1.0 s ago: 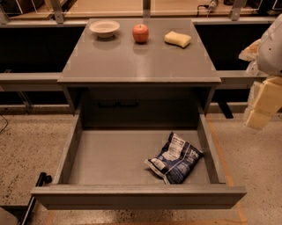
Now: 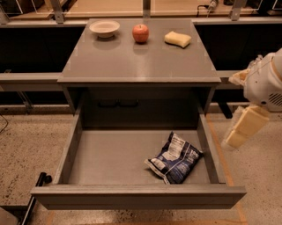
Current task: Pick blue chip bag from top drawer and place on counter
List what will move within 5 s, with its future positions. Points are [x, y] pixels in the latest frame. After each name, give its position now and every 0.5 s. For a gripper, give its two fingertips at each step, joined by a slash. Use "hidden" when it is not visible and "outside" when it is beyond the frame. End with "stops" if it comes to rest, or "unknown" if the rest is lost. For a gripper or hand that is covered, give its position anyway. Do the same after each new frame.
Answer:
robot gripper: [226, 146]/[230, 80] [220, 145]/[226, 79] [210, 147]/[219, 84] [195, 149]/[205, 93] [181, 152]/[191, 102] [180, 154]/[191, 104] [177, 158]/[188, 112] [174, 164]/[185, 122] [171, 171]/[185, 133] [171, 166]/[184, 138] [173, 159]/[182, 140]

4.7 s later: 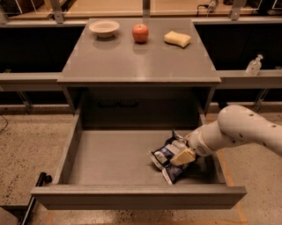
blue chip bag: [175, 156] [176, 154] [178, 149] [181, 139] [180, 112] [180, 83] [176, 76] [171, 72] [166, 53] [163, 39] [163, 33]
robot gripper: [172, 162]/[183, 139] [173, 157]/[182, 140] [176, 151]/[184, 136] [180, 141]/[188, 124] [181, 116]/[189, 97] [182, 87]/[190, 65] [179, 79]/[187, 57] [173, 75]/[182, 54] [167, 58]/[176, 39] [163, 45]/[172, 27] [162, 39]/[173, 21]

